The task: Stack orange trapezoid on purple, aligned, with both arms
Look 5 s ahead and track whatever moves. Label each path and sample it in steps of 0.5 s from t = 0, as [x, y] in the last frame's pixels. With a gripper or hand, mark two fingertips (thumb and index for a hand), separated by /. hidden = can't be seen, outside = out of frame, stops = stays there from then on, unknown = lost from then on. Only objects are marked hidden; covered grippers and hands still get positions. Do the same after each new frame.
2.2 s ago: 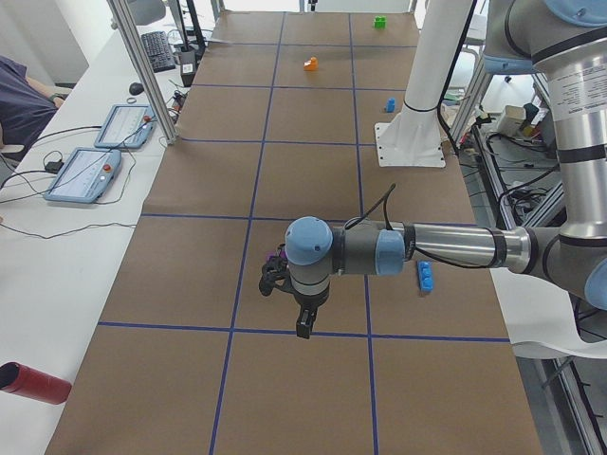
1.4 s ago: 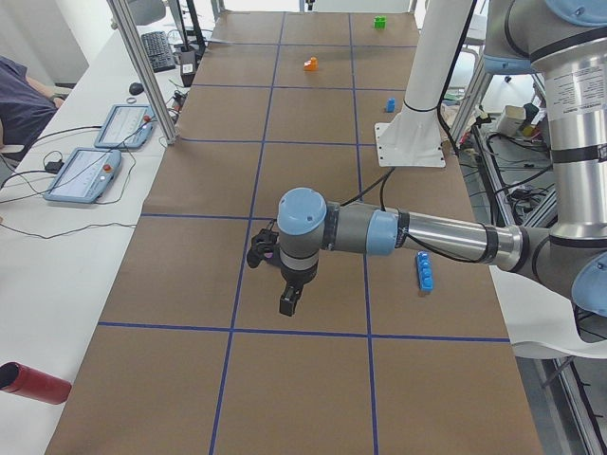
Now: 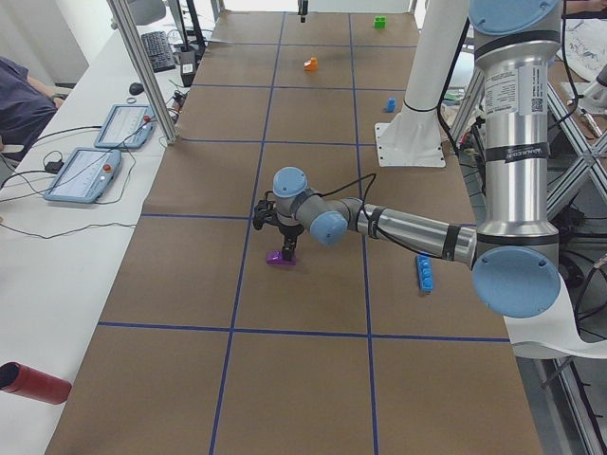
purple trapezoid block: [280, 257] [280, 257] [280, 257] [279, 244] [278, 220] [289, 180] [300, 150] [304, 138] stops
robot's left gripper: [289, 259]/[296, 234] [290, 268]/[295, 245] [288, 263]/[291, 243] [288, 258]/[289, 249] [285, 235]/[287, 227] [295, 180]/[296, 172] [309, 146]/[310, 140] stops

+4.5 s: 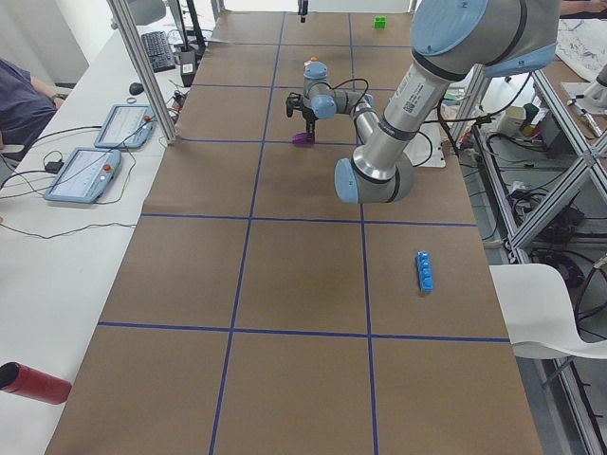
orange trapezoid block: [310, 64] [310, 64] [310, 64] hidden hidden hidden [310, 64] [309, 65] [308, 65] [308, 69] [309, 85]
hand on the right: outside outside outside outside outside outside [55, 107]/[63, 106] [36, 119]/[43, 120] [16, 131]/[24, 135] [2, 141]/[9, 147] [2, 143]/[9, 150]
robot's left gripper: [309, 142]/[309, 136] [309, 142]/[309, 136] [309, 142]/[309, 135] [301, 140]/[303, 126] [293, 149]/[302, 133] [282, 183]/[297, 164] [281, 190]/[296, 169] [281, 189]/[296, 169] [281, 189]/[297, 169] [285, 195]/[300, 174] [286, 216]/[298, 192]
robot's right gripper: [303, 22]/[300, 15] [303, 22]/[300, 15] [303, 22]/[300, 15] [303, 22]/[301, 15] [304, 28]/[303, 21] [306, 45]/[307, 37] [310, 61]/[311, 53] [313, 67]/[313, 59] [313, 67]/[313, 64] [308, 70]/[308, 67] [302, 79]/[302, 75]

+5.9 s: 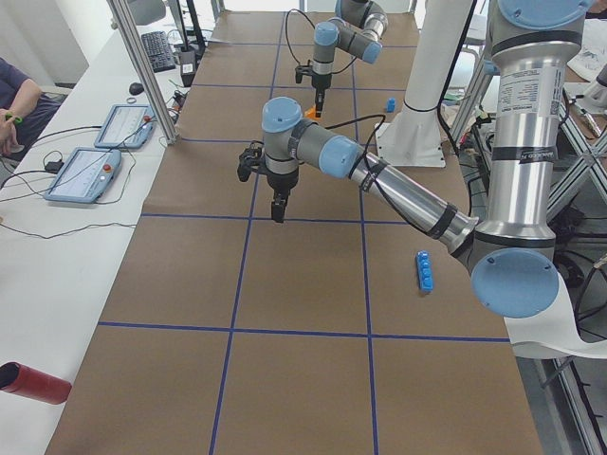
orange trapezoid block: [312, 113] hidden hidden hidden hidden hidden hidden hidden hidden hidden [305, 127]
hand on the left: [9, 113]/[15, 118] [9, 113]/[15, 118] [13, 114]/[20, 121] [18, 117]/[27, 126] [24, 125]/[33, 131] [28, 132]/[38, 135] [22, 121]/[30, 125] [15, 110]/[22, 116] [12, 104]/[18, 111] [14, 106]/[21, 112] [15, 107]/[23, 113]
hand on the right: [2, 147]/[9, 155] [2, 147]/[9, 155] [6, 143]/[14, 150] [10, 136]/[20, 143] [6, 131]/[15, 138] [3, 126]/[11, 134] [4, 127]/[12, 135] [4, 127]/[14, 136] stops
robot's right gripper: [317, 116]/[317, 112] [312, 122]/[312, 118] [310, 126]/[310, 121] [309, 127]/[310, 122] [309, 128]/[309, 123] stops

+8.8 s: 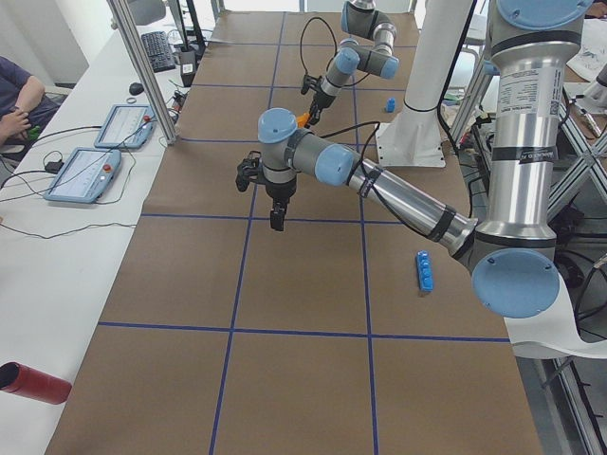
hand on the right: [9, 131]/[21, 138] [9, 131]/[21, 138] [9, 131]/[21, 138] [9, 131]/[21, 138] [9, 131]/[21, 138] [9, 131]/[21, 138] [9, 131]/[21, 138] [8, 128]/[16, 136] [6, 125]/[11, 133] [4, 115]/[10, 121] [3, 104]/[9, 110]

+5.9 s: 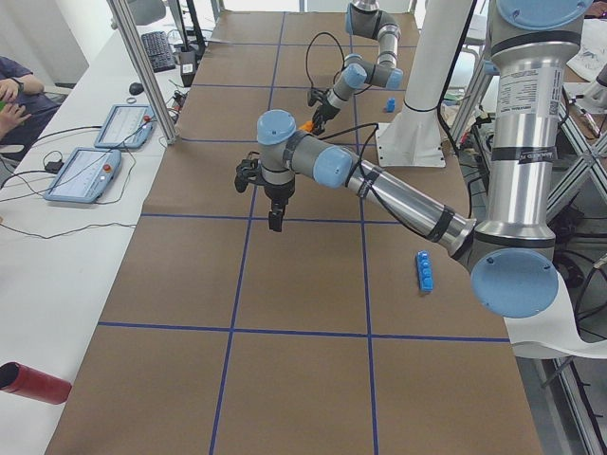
hand on the left: [14, 104]/[25, 109] [11, 109]/[20, 114] [9, 112]/[17, 117] [8, 113]/[15, 118] [8, 114]/[14, 118] [8, 114]/[14, 118] [8, 114]/[14, 118] outside outside outside outside
robot's left gripper: [278, 230]/[285, 205] [278, 230]/[285, 205] [278, 230]/[285, 205] [278, 230]/[284, 205] [278, 230]/[284, 204] [277, 231]/[285, 206] [274, 246]/[288, 222] [265, 280]/[282, 255] [272, 328]/[287, 297] [280, 335]/[294, 301] [281, 332]/[294, 298]
robot's right gripper: [307, 136]/[307, 131] [307, 137]/[307, 132] [306, 136]/[306, 131] [307, 138]/[307, 125] [299, 128]/[300, 116] [285, 106]/[286, 94] [278, 68]/[277, 58] [285, 34]/[281, 25] [301, 12]/[297, 3] [308, 8]/outside [309, 8]/outside

